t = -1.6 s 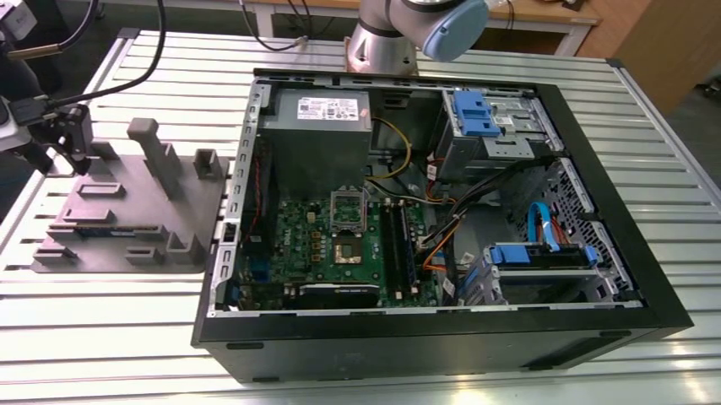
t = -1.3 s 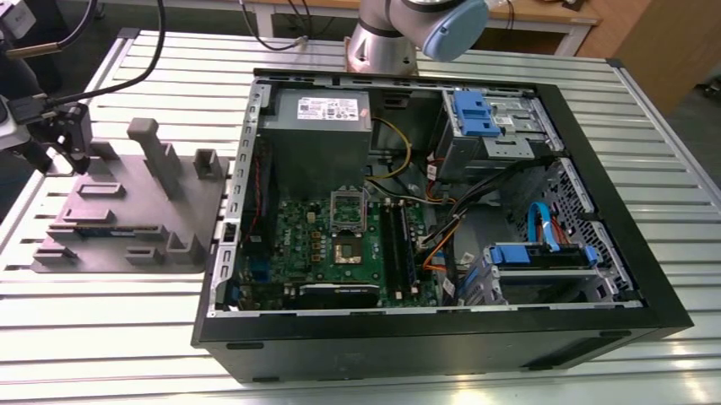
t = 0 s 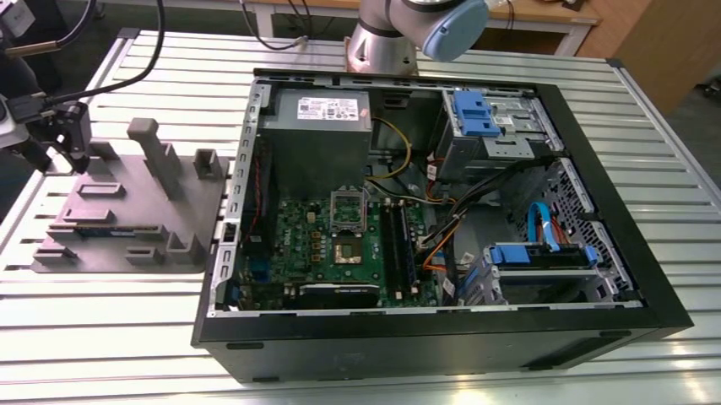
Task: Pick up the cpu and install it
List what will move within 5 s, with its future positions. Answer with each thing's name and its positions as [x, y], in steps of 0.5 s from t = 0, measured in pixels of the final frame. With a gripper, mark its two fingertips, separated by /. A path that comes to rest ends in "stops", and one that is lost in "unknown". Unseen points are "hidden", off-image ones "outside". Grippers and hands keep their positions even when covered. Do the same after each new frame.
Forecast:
small square CPU chip: [61, 173] [59, 172] [58, 171] [56, 170] [56, 169] [55, 169] [52, 165] [51, 162] [50, 161] stops
gripper: [89, 178]/[58, 178] [88, 177]/[57, 177] [87, 175]/[56, 176] [86, 175]/[55, 175] [85, 174]/[55, 174] [85, 173]/[54, 173] [81, 168]/[50, 169] stops

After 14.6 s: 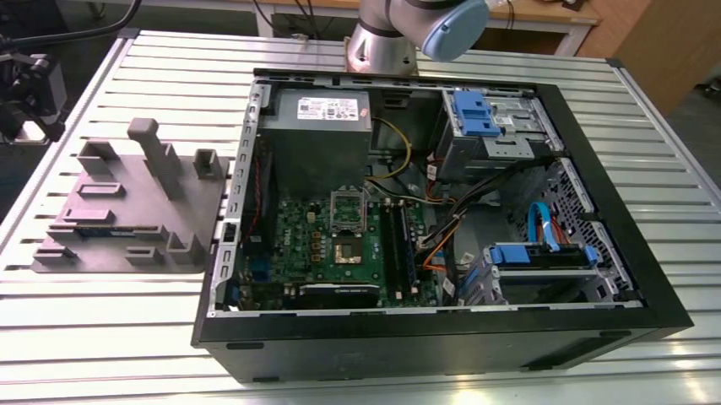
small square CPU chip: [30, 142] [30, 141] [29, 140] [28, 139] [27, 138] [24, 135] [19, 130] [14, 124] [9, 118] [5, 113] [2, 109]
gripper: [63, 147]/[30, 148] [63, 147]/[29, 147] [62, 146]/[28, 146] [62, 145]/[28, 146] [61, 145]/[27, 145] [59, 142]/[25, 142] [55, 137]/[20, 137] [50, 131]/[14, 131] [45, 125]/[9, 125] [41, 120]/[4, 120] [37, 116]/[0, 116]

